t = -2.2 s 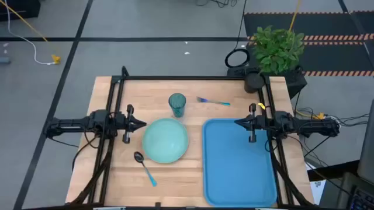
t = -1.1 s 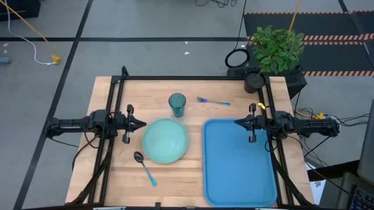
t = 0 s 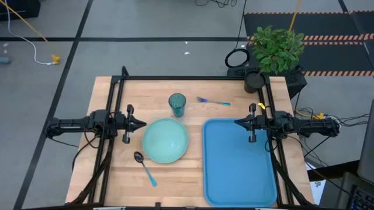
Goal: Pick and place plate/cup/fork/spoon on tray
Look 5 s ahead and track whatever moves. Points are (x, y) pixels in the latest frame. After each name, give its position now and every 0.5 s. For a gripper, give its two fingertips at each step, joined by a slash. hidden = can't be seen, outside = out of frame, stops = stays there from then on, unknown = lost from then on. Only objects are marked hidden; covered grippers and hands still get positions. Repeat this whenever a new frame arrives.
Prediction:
robot's left gripper: (146, 124)/(146, 125) (146, 124)/(146, 125) (146, 124)/(146, 125) (146, 124)/(146, 125) (146, 124)/(146, 125) (137, 116)/(137, 116) (135, 107)/(135, 107) (150, 103)/(150, 103) (169, 104)/(169, 104) (178, 102)/(178, 109) (176, 104)/(175, 110)

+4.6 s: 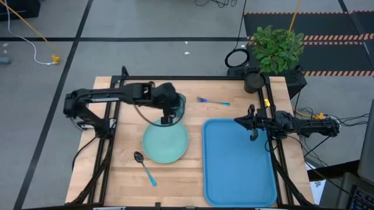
teal translucent cup: (177, 105) (177, 105) (177, 105) (185, 105) (200, 117) (204, 120) (208, 123) (213, 127) stops
robot's left gripper: (177, 102)/(177, 109) (176, 105)/(175, 111) (176, 110)/(175, 112) (183, 112)/(183, 112) (194, 126)/(194, 126) (208, 133)/(207, 134) (209, 128)/(209, 129) (209, 128)/(209, 130) (210, 127)/(209, 132) (206, 146)/(205, 152) (187, 171)/(186, 174)

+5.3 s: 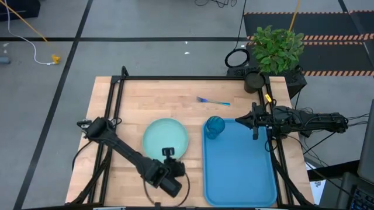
mint green plate: (165, 141) (165, 141) (164, 139) (167, 132) (171, 113) (188, 115) (192, 116) (198, 119) (198, 121) (201, 123) (200, 122)
robot's left gripper: (179, 163)/(179, 165) (173, 155)/(174, 161) (169, 155)/(170, 159) (170, 151)/(170, 151) (175, 135)/(175, 135) (184, 140)/(184, 140) (185, 138)/(185, 138) (190, 143)/(190, 143) (191, 143)/(191, 143) (193, 146)/(193, 146) (194, 147)/(194, 147)
robot's right gripper: (236, 120)/(236, 120) (236, 120)/(236, 120) (236, 123)/(236, 123) (233, 133)/(233, 133) (209, 147)/(209, 147) (194, 156)/(195, 150) (202, 150)/(204, 144) (198, 152)/(200, 146) (199, 152)/(199, 146) (200, 150)/(200, 150) (200, 151)/(200, 150)

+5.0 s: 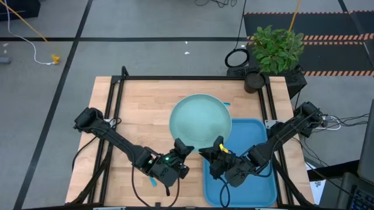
mint green plate: (200, 122) (203, 125) (205, 127) (213, 142) (223, 156) (234, 164) (237, 159) stops
robot's left gripper: (194, 147)/(194, 147) (195, 149)/(195, 150) (197, 150)/(196, 156) (187, 156)/(188, 163) (185, 154)/(187, 163) (186, 156)/(188, 166) (187, 163)/(189, 174) (188, 166)/(189, 178) (188, 166)/(189, 178) (191, 160)/(192, 171) (194, 152)/(195, 162)
robot's right gripper: (200, 151)/(200, 150) (200, 152)/(200, 151) (204, 156)/(204, 156) (214, 172)/(214, 172) (226, 183)/(226, 183) (235, 187)/(235, 187) (235, 183)/(235, 183) (235, 182)/(235, 182) (234, 181)/(234, 176) (232, 167)/(232, 163) (230, 155)/(230, 155)

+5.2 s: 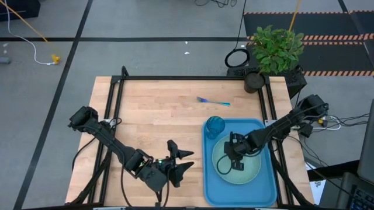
iridescent blue fork: (213, 101) (213, 101) (213, 101) (213, 101) (213, 101) (213, 101) (213, 102) (213, 103) (220, 111) (228, 120) (231, 141)
robot's left gripper: (194, 152)/(194, 162) (194, 152)/(194, 161) (193, 150)/(194, 159) (174, 123)/(177, 131) (162, 115)/(166, 122) (168, 114)/(171, 122) (169, 115)/(172, 123) (169, 115)/(172, 123) (170, 115)/(173, 123) (172, 115)/(175, 123) (173, 118)/(176, 127)
robot's right gripper: (230, 154)/(230, 153) (227, 153)/(227, 153) (230, 135)/(230, 135) (226, 110)/(226, 110) (220, 94)/(220, 94) (211, 96)/(212, 92) (207, 101)/(208, 97) (209, 100)/(209, 100) (212, 94)/(212, 94) (222, 109)/(222, 109) (225, 140)/(225, 140)

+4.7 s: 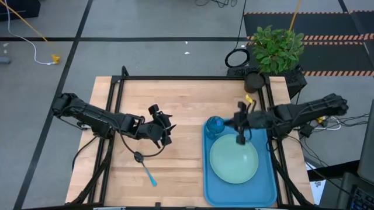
iridescent blue fork: (231, 124) (230, 155) (232, 181) (234, 193) (235, 190) (235, 188) stops
robot's left gripper: (172, 116)/(176, 124) (173, 119)/(176, 127) (174, 123)/(178, 132) (178, 127)/(181, 137) stops
robot's right gripper: (224, 124)/(224, 124) (226, 153)/(226, 153) (228, 184)/(228, 184) (232, 195)/(232, 194) (232, 189)/(232, 189) (232, 186)/(232, 184) (232, 186)/(232, 184) (232, 187)/(232, 185) (234, 190)/(234, 190) stops

